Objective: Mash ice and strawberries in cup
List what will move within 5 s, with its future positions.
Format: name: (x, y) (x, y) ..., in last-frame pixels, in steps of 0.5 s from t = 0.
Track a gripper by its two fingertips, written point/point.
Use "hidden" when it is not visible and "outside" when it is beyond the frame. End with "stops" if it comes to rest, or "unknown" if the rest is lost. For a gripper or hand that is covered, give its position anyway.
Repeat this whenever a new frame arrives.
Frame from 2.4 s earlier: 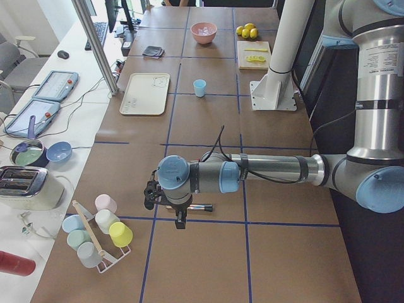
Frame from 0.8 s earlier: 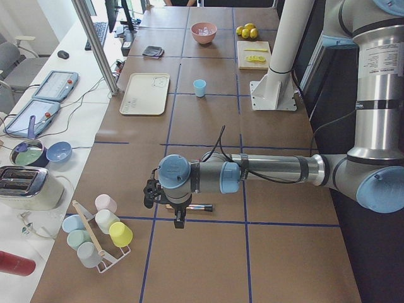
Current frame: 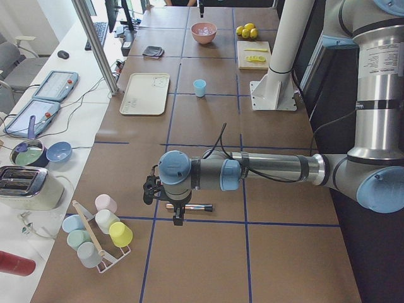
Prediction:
clear ice cube: (207, 31) (207, 31) (207, 31) (207, 31) (207, 31) (207, 31) (207, 30) (206, 23) (205, 15) (197, 21) (196, 36)
robot's right gripper: (201, 20)/(200, 15) (204, 27)/(203, 22) (204, 31)/(203, 26) (205, 32)/(203, 28) (206, 33)/(204, 30) (206, 34)/(205, 30) (207, 34)/(205, 31) (207, 30)/(207, 29) (206, 18)/(206, 16) (196, 20)/(196, 19) (194, 45)/(193, 44)

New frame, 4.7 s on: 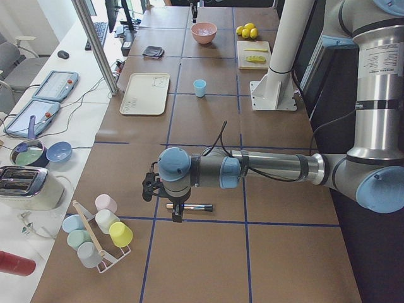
clear ice cube: (194, 23) (196, 42) (198, 62) (199, 81) hidden hidden hidden hidden hidden hidden hidden
robot's left gripper: (180, 216)/(182, 192) (180, 216)/(182, 193) (180, 218)/(183, 194) (180, 218)/(183, 194) (180, 217)/(182, 193) (179, 215)/(181, 192) (178, 215)/(181, 191) (178, 215)/(181, 191) (178, 214)/(180, 190) (177, 209)/(180, 186) (177, 207)/(179, 183)
robot's right gripper: (194, 27)/(194, 25) (195, 55)/(195, 53) (199, 77)/(199, 74) (199, 84)/(199, 81) (199, 84)/(199, 82) (199, 85)/(198, 79) (199, 85)/(198, 77) (197, 83)/(195, 74) (194, 53)/(194, 45) (199, 29)/(198, 22) (205, 25)/(205, 20)

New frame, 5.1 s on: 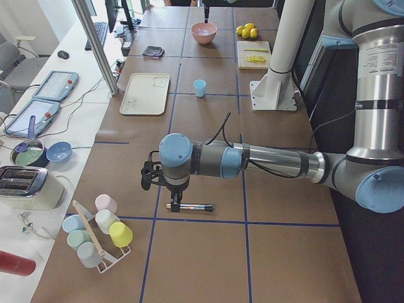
clear ice cube: (205, 34) (205, 34) (205, 34) (205, 34) (205, 34) (205, 34) (204, 34) (200, 27) (196, 31) (193, 55) (195, 65)
robot's right gripper: (205, 26)/(205, 21) (205, 31)/(206, 25) (206, 36)/(206, 30) (206, 37)/(206, 31) (205, 38)/(206, 32) (205, 38)/(205, 33) (204, 37)/(205, 36) (201, 29)/(202, 28) (196, 31)/(196, 29) (193, 58)/(193, 55) (193, 80)/(193, 78)

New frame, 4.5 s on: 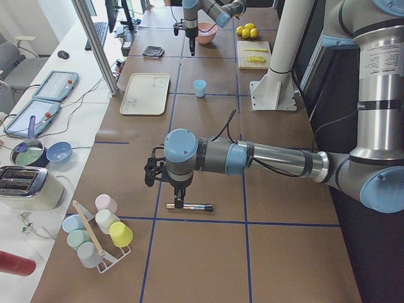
clear ice cube: (193, 56) (195, 66) (197, 76) (199, 84) (199, 84) hidden hidden hidden hidden hidden hidden
robot's right gripper: (193, 58)/(193, 56) (193, 80)/(193, 78) (198, 86)/(198, 83) (199, 86)/(199, 83) (199, 86)/(199, 83) (199, 87)/(199, 81) (199, 87)/(199, 81) (199, 86)/(199, 77) (192, 64)/(193, 56) (192, 28)/(192, 22) (198, 20)/(199, 15)

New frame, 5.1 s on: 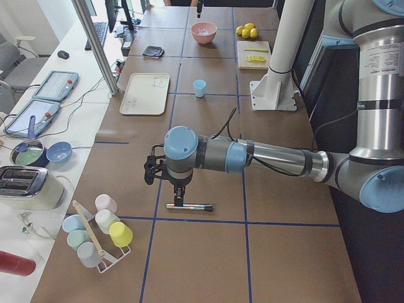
clear ice cube: (200, 33) (200, 33) (200, 33) (200, 33) (200, 33) (200, 33) (200, 33) (200, 32) (199, 34) (199, 43) (198, 51)
robot's right gripper: (198, 21)/(199, 16) (197, 29)/(199, 23) (199, 35)/(200, 29) (200, 36)/(201, 30) (200, 37)/(201, 31) (200, 37)/(200, 32) (200, 37)/(201, 32) (200, 36)/(200, 33) (199, 30)/(199, 29) (198, 27)/(198, 26) (198, 44)/(197, 42)

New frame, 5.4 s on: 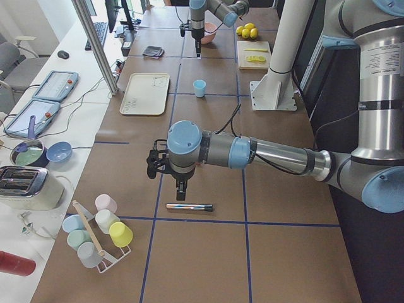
clear ice cube: (198, 57) (197, 69) (197, 80) hidden hidden hidden hidden hidden hidden hidden hidden
robot's left gripper: (181, 195)/(182, 172) (181, 196)/(182, 172) (181, 196)/(182, 173) (181, 196)/(182, 172) (181, 195)/(182, 172) (181, 195)/(182, 172) (180, 194)/(182, 171) (181, 169)/(184, 148) (190, 152)/(191, 136) (189, 163)/(190, 147) (194, 166)/(195, 151)
robot's right gripper: (198, 60)/(198, 58) (196, 79)/(196, 76) (196, 84)/(197, 82) (197, 84)/(197, 82) (197, 84)/(198, 82) (197, 85)/(198, 80) (197, 85)/(198, 76) (192, 70)/(194, 62) (184, 45)/(185, 39) (183, 24)/(182, 18) (186, 14)/(186, 9)

